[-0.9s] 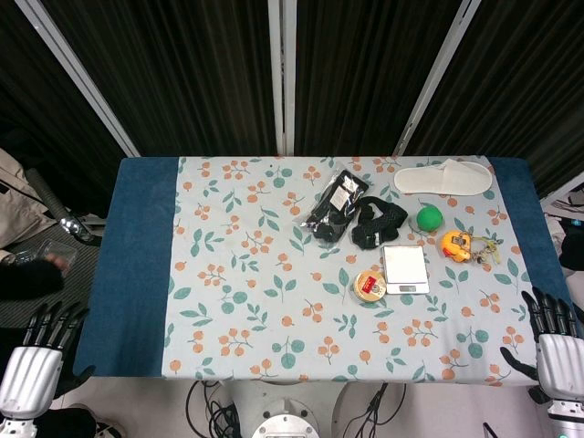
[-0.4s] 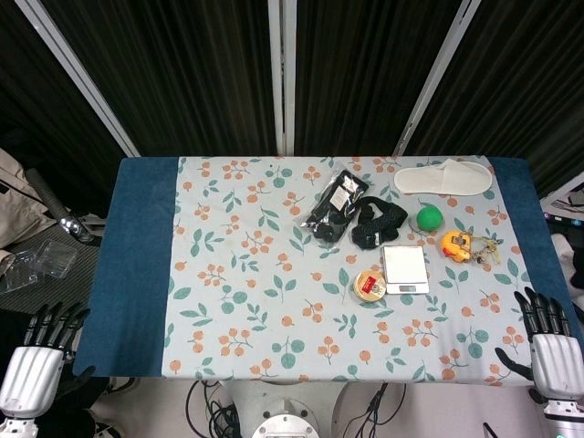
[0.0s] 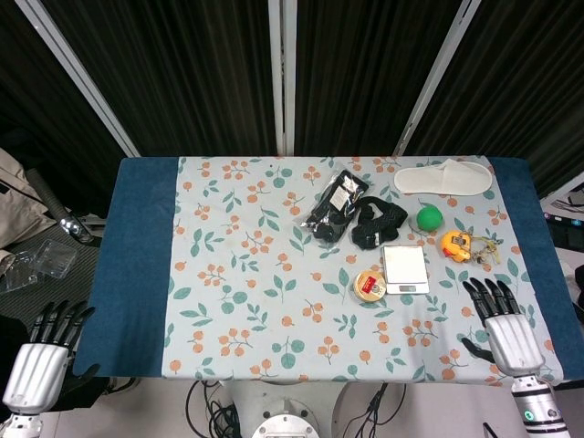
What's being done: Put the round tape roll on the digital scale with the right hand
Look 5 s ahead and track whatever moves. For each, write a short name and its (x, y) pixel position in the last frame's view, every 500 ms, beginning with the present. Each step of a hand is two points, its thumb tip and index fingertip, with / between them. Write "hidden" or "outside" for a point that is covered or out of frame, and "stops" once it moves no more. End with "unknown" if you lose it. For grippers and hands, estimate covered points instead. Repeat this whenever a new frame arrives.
round tan tape roll with red label: (370, 286) (370, 286) (370, 286) (370, 286) (370, 286) (370, 286) (370, 286) (370, 284) (369, 280) (404, 266) (407, 262)
left robot hand: (99, 365)/(94, 308) (98, 367)/(93, 309) (96, 368)/(92, 311) (95, 369)/(90, 311) (94, 369)/(89, 312) (93, 369)/(87, 312) (91, 370)/(85, 312) (88, 370)/(81, 313) stops
right robot hand: (463, 339)/(464, 282) (426, 315)/(406, 282) (405, 312)/(385, 281) (403, 311)/(382, 282) (403, 310)/(383, 280) (399, 312)/(378, 273) (383, 311)/(360, 263) (369, 300)/(349, 265) (367, 297)/(351, 266) (401, 283)/(391, 250) (404, 279)/(396, 246)

